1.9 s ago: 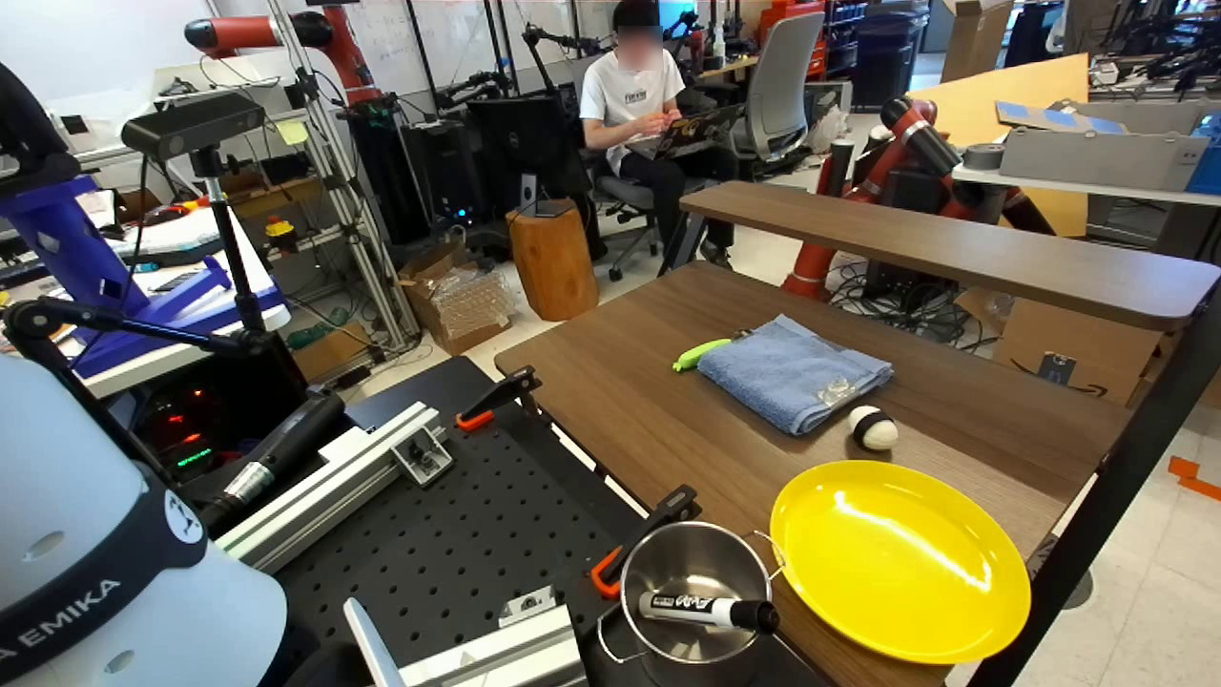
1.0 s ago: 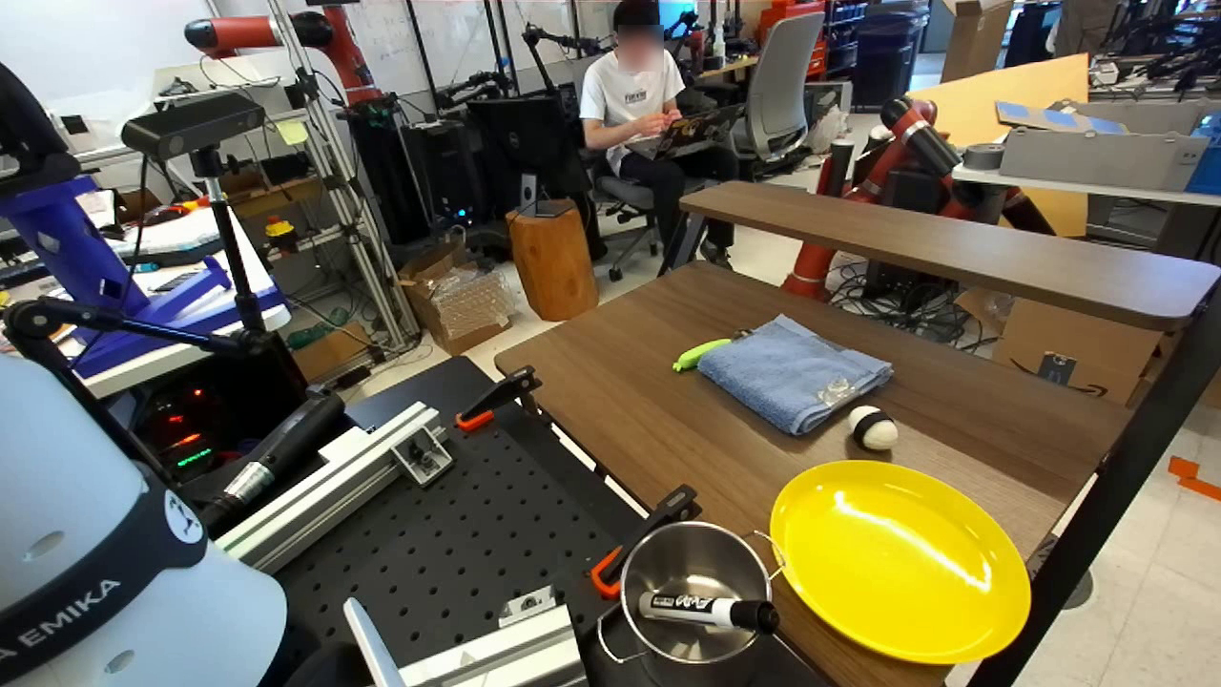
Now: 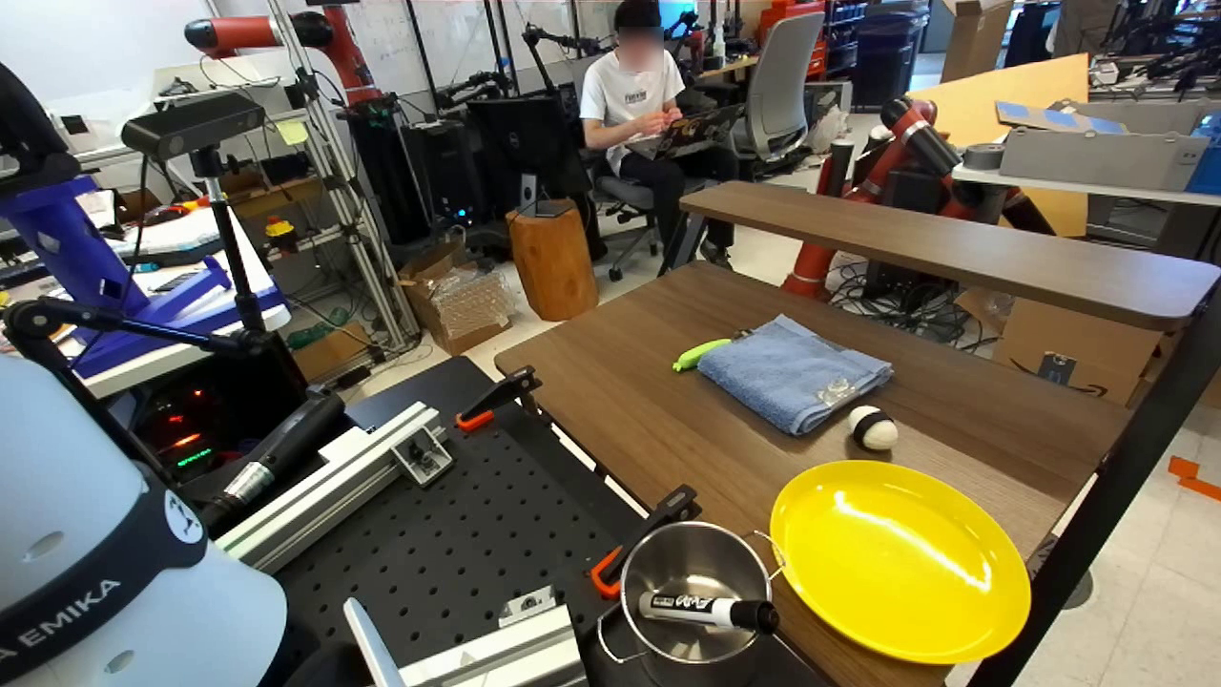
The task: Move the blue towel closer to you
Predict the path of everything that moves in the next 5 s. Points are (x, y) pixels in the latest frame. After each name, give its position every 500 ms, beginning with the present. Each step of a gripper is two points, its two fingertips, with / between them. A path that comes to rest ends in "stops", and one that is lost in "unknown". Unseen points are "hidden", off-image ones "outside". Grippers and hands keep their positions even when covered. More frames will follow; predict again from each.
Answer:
blue towel: (792, 372) (792, 372) (792, 372) (792, 372) (792, 372) (792, 372) (791, 373) (784, 376) (778, 380) (776, 385) (767, 396)
gripper: outside (786, 64)/(680, 41) (845, 150)/(755, 117) (851, 219)/(781, 188) (866, 282)/(804, 249) (867, 334)/(810, 300) (858, 372)/(802, 338) (850, 389)/(793, 357) (837, 407)/(780, 380) (839, 406)/(779, 384) (833, 413)/(772, 392)

